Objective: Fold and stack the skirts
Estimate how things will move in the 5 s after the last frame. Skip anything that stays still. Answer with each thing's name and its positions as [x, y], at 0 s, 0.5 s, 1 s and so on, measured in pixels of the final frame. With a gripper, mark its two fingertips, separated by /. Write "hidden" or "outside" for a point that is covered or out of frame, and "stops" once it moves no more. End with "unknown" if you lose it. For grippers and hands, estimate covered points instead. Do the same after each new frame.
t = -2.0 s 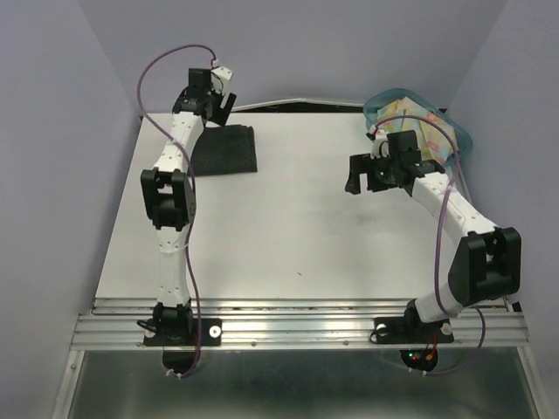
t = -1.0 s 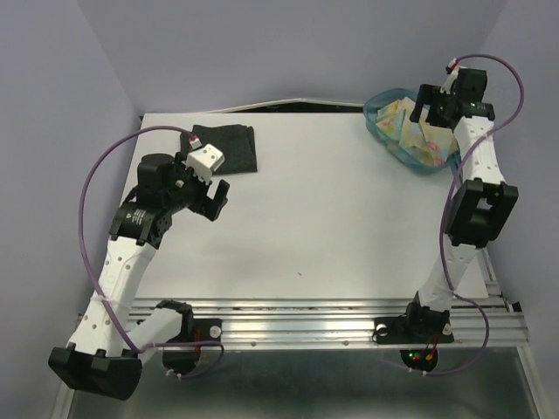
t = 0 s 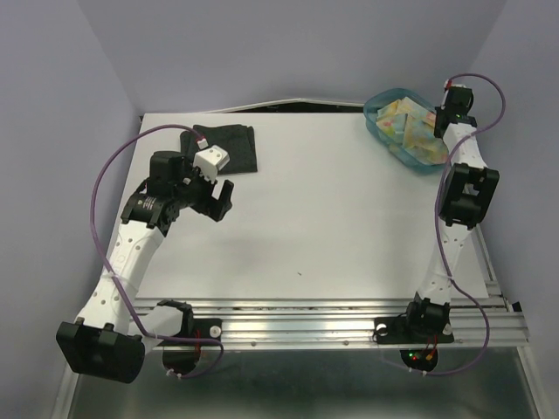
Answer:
floral skirt: [413, 130] [415, 130] [425, 112] [429, 96] [382, 157] [360, 207] [361, 214] [362, 215] [362, 215] [362, 216] [348, 206]
robot's left gripper: [208, 188]/[231, 204] [209, 188]/[232, 204] [211, 186]/[234, 200] [207, 180]/[232, 193] [210, 177]/[234, 191] [228, 197]/[245, 214] [281, 203]/[294, 219] [302, 211]/[310, 220] [302, 214]/[308, 221] [302, 214]/[310, 222] [299, 213]/[299, 213]
robot's right gripper: [449, 133]/[449, 133] [441, 124]/[441, 124] [457, 58]/[457, 58] [463, 16]/[463, 16] [408, 93]/[408, 93] [391, 192]/[391, 192] [405, 194]/[423, 189] [390, 199]/[403, 190] [352, 242]/[356, 230] [353, 235]/[355, 229] [357, 214]/[357, 214]

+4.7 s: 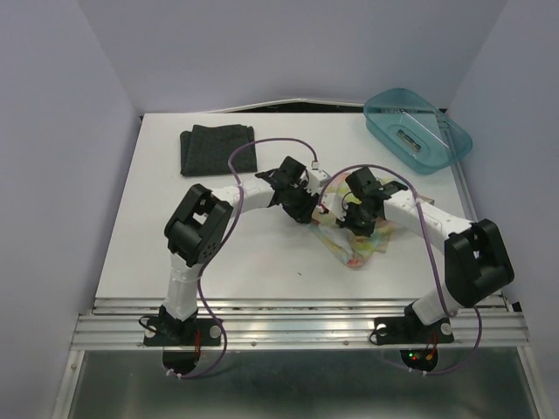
floral skirt: [362, 216] [339, 199] [323, 182] [331, 180] [333, 141] [325, 110] [325, 154] [327, 205] [324, 216] stops
robot's left gripper: [303, 214]/[310, 221] [285, 205]/[285, 205] [252, 157]/[252, 157] [238, 156]/[238, 156] [245, 114]/[245, 114] [245, 63]/[245, 63] [251, 210]/[251, 210] [252, 228]/[252, 228] [234, 227]/[242, 243] [256, 221]/[257, 223] [245, 237]/[246, 239]
robot's right gripper: [356, 234]/[356, 234] [364, 184]/[364, 184] [389, 141]/[389, 141] [389, 121]/[389, 121] [393, 90]/[393, 90] [408, 41]/[408, 41] [380, 199]/[380, 199] [380, 250]/[380, 248] [376, 229]/[388, 201] [363, 191]/[376, 181] [365, 217]/[376, 207]

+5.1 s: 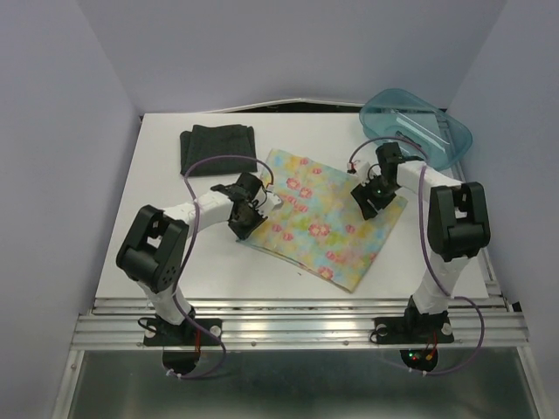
floral skirt: [322, 218] [313, 233] [307, 244] [307, 244] [307, 244] [307, 244] [307, 244] [309, 231] [300, 205] [294, 212] [293, 219]
robot's left gripper: [244, 234]/[246, 237] [250, 193]/[254, 197] [245, 177]/[251, 183] [252, 187]/[257, 193] [250, 169]/[257, 175] [249, 173]/[256, 179] [249, 185]/[256, 190] [253, 181]/[253, 181] [248, 150]/[248, 150] [242, 165]/[242, 165] [238, 197]/[238, 197]
robot's right gripper: [366, 220]/[376, 209] [347, 274]/[351, 257] [334, 232]/[343, 219] [328, 190]/[337, 179] [336, 161]/[343, 150] [341, 180]/[344, 171] [342, 179]/[343, 176] [343, 171]/[343, 171] [347, 145]/[347, 145] [350, 167]/[350, 167] [345, 197]/[345, 197]

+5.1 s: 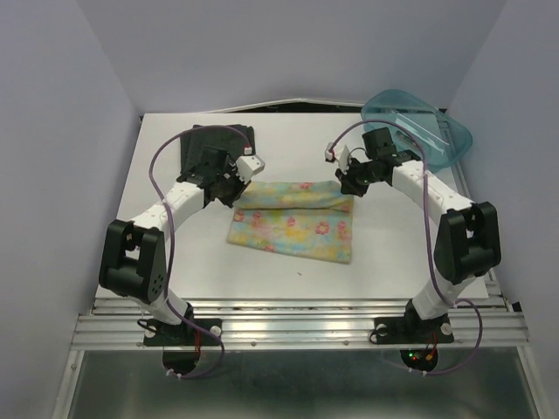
robot's left gripper: [238, 196]/[238, 196] [234, 193]/[234, 193] [237, 219]/[237, 219] [237, 222]/[237, 222] [235, 225]/[241, 236] [238, 233]/[241, 237] [239, 238]/[240, 241] [268, 259]/[268, 265] [263, 222]/[266, 231] [241, 242]/[242, 248] [268, 257]/[269, 265]
robot's right gripper: [345, 190]/[345, 190] [345, 202]/[345, 202] [343, 222]/[343, 222] [346, 219]/[346, 218] [342, 245]/[346, 222] [333, 247]/[338, 237] [339, 246]/[346, 237] [338, 199]/[346, 190] [327, 183]/[339, 174] [327, 222]/[337, 217] [338, 200]/[348, 195]

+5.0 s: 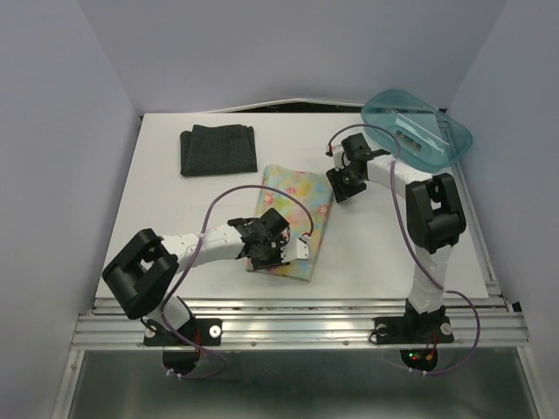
robot's left gripper: [267, 258]/[268, 265] [276, 242]/[277, 258] [279, 266]/[277, 281] [284, 270]/[284, 270] [280, 281]/[280, 281] [284, 274]/[284, 274] [286, 271]/[286, 271] [286, 270]/[286, 270] [290, 262]/[290, 262] [293, 246]/[293, 246] [297, 225]/[297, 225]
robot's right gripper: [337, 201]/[347, 196] [320, 194]/[330, 188] [319, 231]/[327, 228] [320, 231]/[328, 227] [316, 203]/[326, 197] [312, 209]/[321, 204] [314, 220]/[322, 217] [314, 206]/[320, 204] [319, 232]/[321, 232] [318, 235]/[320, 234] [316, 238]/[320, 235]

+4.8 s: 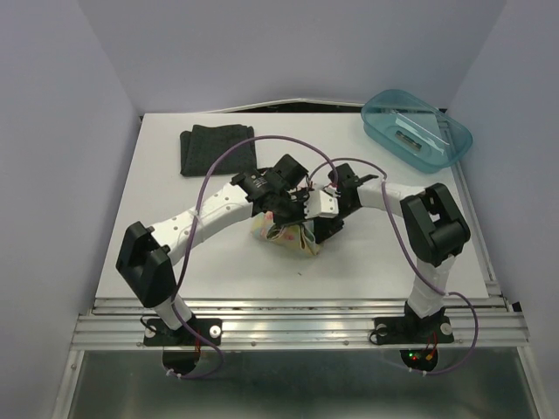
floral skirt: [287, 220] [296, 216] [299, 216] [297, 221] [295, 231] [292, 238] [290, 242] stops
robot's left gripper: [296, 223]/[296, 223] [294, 230]/[294, 230] [292, 233]/[292, 233] [289, 237]/[289, 237] [292, 228]/[292, 228] [299, 217]/[299, 217] [298, 213]/[298, 213] [293, 211]/[294, 216] [285, 179]/[292, 192] [257, 198]/[266, 206] [266, 216]/[271, 219]
robot's right gripper: [315, 243]/[317, 242] [309, 195]/[317, 188] [303, 183]/[316, 176] [305, 191]/[310, 188] [306, 210]/[308, 208] [300, 220]/[302, 218] [299, 222]/[301, 220] [299, 222]/[301, 221] [299, 220]/[302, 217] [294, 196]/[299, 191] [288, 210]/[295, 206]

